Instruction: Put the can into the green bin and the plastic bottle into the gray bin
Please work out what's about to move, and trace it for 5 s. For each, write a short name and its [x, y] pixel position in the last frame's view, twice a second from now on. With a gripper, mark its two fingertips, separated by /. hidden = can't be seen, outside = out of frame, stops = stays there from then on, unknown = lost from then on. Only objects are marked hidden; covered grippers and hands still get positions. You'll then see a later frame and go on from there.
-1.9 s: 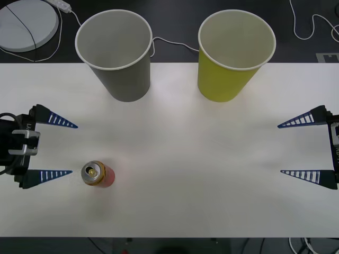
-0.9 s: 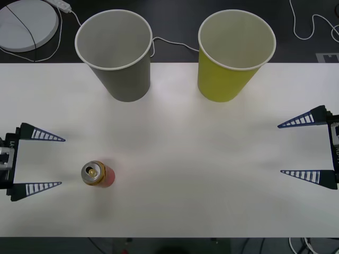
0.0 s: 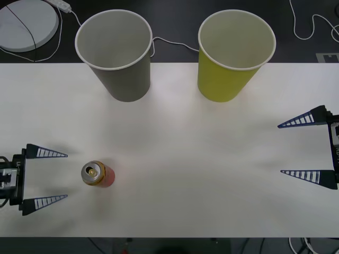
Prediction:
red and gold soda can: [98, 174] [98, 174] [98, 174] [98, 174] [98, 173] [98, 169] [99, 165] [84, 155] [73, 141] [75, 131] [90, 119]
robot's left gripper: [67, 195]/[68, 159] [75, 199]/[76, 163] [88, 199]/[88, 163] [102, 197]/[101, 161] [113, 191]/[110, 156] [114, 179]/[113, 166] [110, 171]/[109, 162] [94, 161]/[93, 153] [83, 145]/[81, 137] [84, 140]/[83, 131] [100, 128]/[98, 119]

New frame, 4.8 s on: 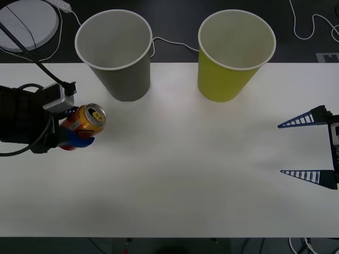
red and gold soda can: [82, 127] [102, 108] [128, 74] [161, 43] [198, 21] [230, 8] [257, 2] [249, 33] [231, 71] [227, 71] [222, 71]
robot's left gripper: [94, 134]/[93, 124] [113, 119]/[112, 109] [137, 84]/[135, 76] [174, 51]/[170, 43] [206, 27]/[201, 21] [239, 15]/[233, 8] [266, 7]/outside [274, 11]/outside [279, 19]/outside [237, 25]/outside [186, 48]/[173, 12]

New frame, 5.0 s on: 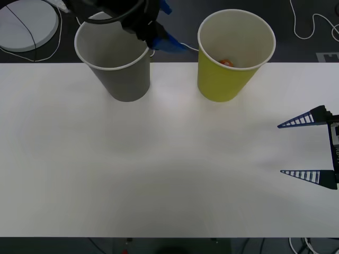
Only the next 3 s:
robot's left gripper: [186, 48]/[173, 12] [144, 68]/[135, 30] [105, 89]/[101, 49] [81, 111]/[79, 68] [76, 132]/[77, 91] [79, 158]/[83, 117] [70, 173]/[80, 132]

